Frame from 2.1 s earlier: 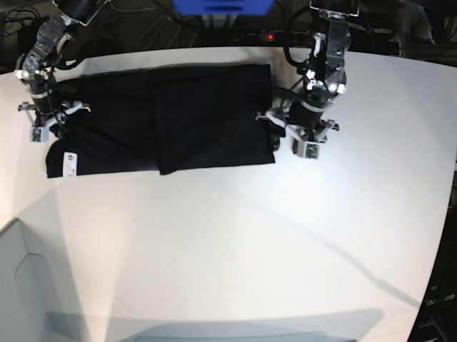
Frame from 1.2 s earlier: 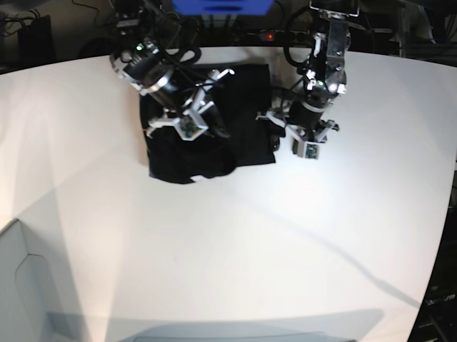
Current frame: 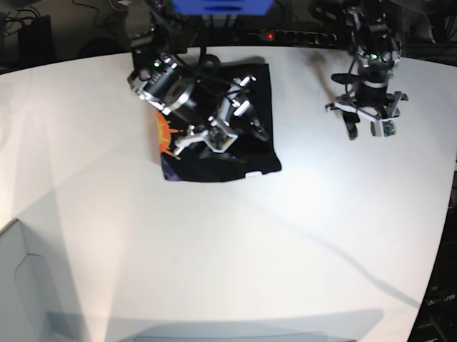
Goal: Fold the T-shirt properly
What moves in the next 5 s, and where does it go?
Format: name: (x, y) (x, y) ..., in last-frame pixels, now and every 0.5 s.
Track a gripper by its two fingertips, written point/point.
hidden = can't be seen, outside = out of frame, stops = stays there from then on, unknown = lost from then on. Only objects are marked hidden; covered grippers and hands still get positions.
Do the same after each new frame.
black T-shirt with orange sun print: (216, 124) (216, 124) (217, 124) (219, 124) (219, 124) (219, 124) (219, 124) (217, 123) (212, 119) (210, 119) (207, 118)
robot's left gripper: (371, 135)/(352, 137) (388, 133)/(369, 137) (391, 137)/(371, 141) (392, 140)/(372, 144) (364, 119)/(347, 125) (311, 98)/(288, 103) (284, 92)/(261, 96) (260, 87)/(246, 87) (246, 89)/(234, 88) (247, 82)/(225, 77) (245, 82)/(224, 78)
robot's right gripper: (263, 136)/(244, 156) (237, 104)/(219, 121) (258, 74)/(245, 95) (270, 56)/(259, 77) (247, 83)/(233, 105) (219, 108)/(202, 128) (217, 109)/(200, 129) (178, 119)/(159, 135) (165, 108)/(146, 123) (166, 109)/(147, 124) (149, 109)/(129, 122)

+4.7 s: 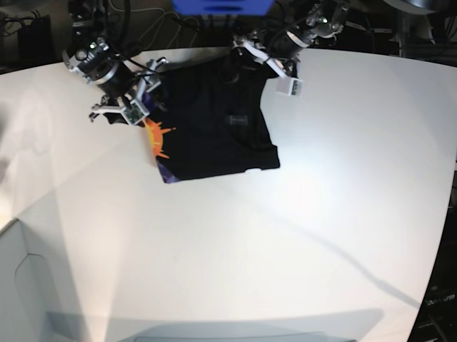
black T-shirt with orange sun print: (210, 118) (204, 117) (199, 116) (198, 118) (193, 118) (193, 118) (198, 114) (199, 114) (200, 114) (196, 116) (200, 138)
robot's left gripper: (245, 82)/(223, 78) (251, 81)/(229, 75) (268, 83)/(246, 77) (283, 122)/(261, 119) (276, 143)/(255, 145) (256, 147)/(244, 148) (259, 123)/(257, 123) (263, 114)/(243, 115) (272, 93)/(242, 92) (243, 108)/(215, 106) (239, 130)/(234, 129)
robot's right gripper: (165, 108)/(146, 123) (150, 109)/(130, 121) (140, 120)/(137, 121) (139, 125)/(136, 126) (141, 120)/(129, 128) (141, 120)/(130, 127) (142, 120)/(130, 127) (146, 120)/(134, 127) (148, 135)/(135, 142) (147, 137)/(135, 144) (133, 150)/(120, 157)

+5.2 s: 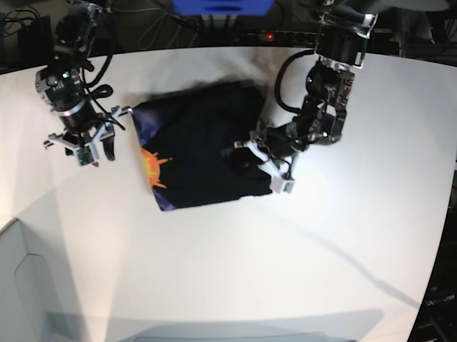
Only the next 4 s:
black T-shirt with orange sun print: (202, 146) (184, 173) (154, 162) (155, 161) (157, 160) (164, 160) (171, 160) stops
robot's left gripper: (246, 158)/(241, 158) (212, 203)/(208, 199) (165, 213)/(165, 194) (168, 284)/(151, 248) (324, 232)/(287, 219) (399, 168)/(365, 174) (384, 106)/(366, 108) (378, 22)/(378, 22) outside
robot's right gripper: (114, 157)/(101, 163) (96, 153)/(82, 157) (93, 149)/(79, 152) (73, 168)/(59, 169) (78, 177)/(66, 178) (118, 129)/(106, 131) (92, 113)/(79, 115) (95, 37)/(93, 37) (117, 7)/(116, 7)

